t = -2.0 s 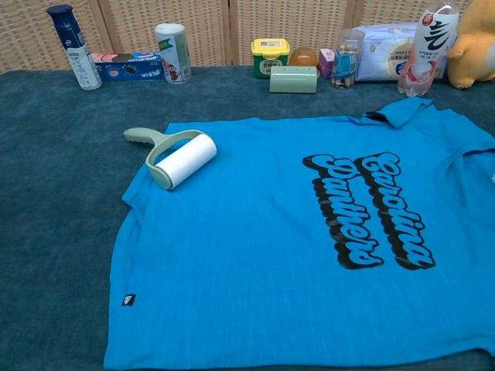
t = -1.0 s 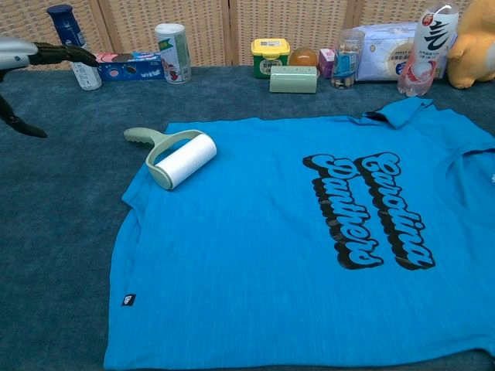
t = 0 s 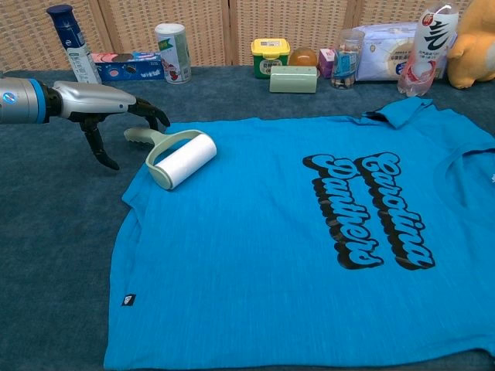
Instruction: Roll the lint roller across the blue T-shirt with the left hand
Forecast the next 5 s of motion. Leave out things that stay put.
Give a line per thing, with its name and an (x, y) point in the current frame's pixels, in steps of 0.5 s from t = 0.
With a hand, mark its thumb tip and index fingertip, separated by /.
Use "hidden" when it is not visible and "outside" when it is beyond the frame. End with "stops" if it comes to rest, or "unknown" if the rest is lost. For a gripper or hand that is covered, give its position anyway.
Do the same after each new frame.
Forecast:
green lint roller: (176, 155) (169, 156) (165, 152) (173, 148) (176, 143) (172, 127) (156, 121) (155, 127) (166, 136) (185, 139) (213, 139)
five-fingered robot hand: (118, 169)/(169, 125) (132, 169)/(156, 137) (146, 158)/(158, 133) (156, 145)/(163, 129) (157, 136)/(166, 124) (154, 119)/(163, 107) (136, 115)/(144, 102) (137, 120)/(144, 109) (149, 128)/(154, 117) (167, 132)/(173, 121) (194, 136)/(199, 123)

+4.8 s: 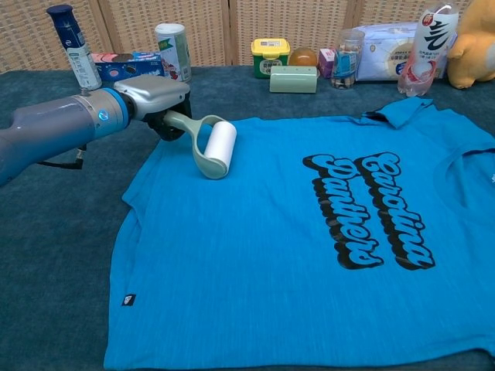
green lint roller: (200, 140) (234, 138) (254, 138) (284, 141) (304, 143) (300, 144) (264, 140) (217, 137) (172, 134) (154, 136) (151, 144)
five-fingered robot hand: (183, 134)/(188, 122) (212, 139)/(215, 125) (231, 138)/(235, 124) (259, 141)/(264, 126) (280, 141)/(285, 126) (274, 143)/(281, 127) (240, 139)/(246, 124) (193, 136)/(199, 121) (150, 132)/(155, 117) (130, 139)/(150, 107) (98, 145)/(141, 82)

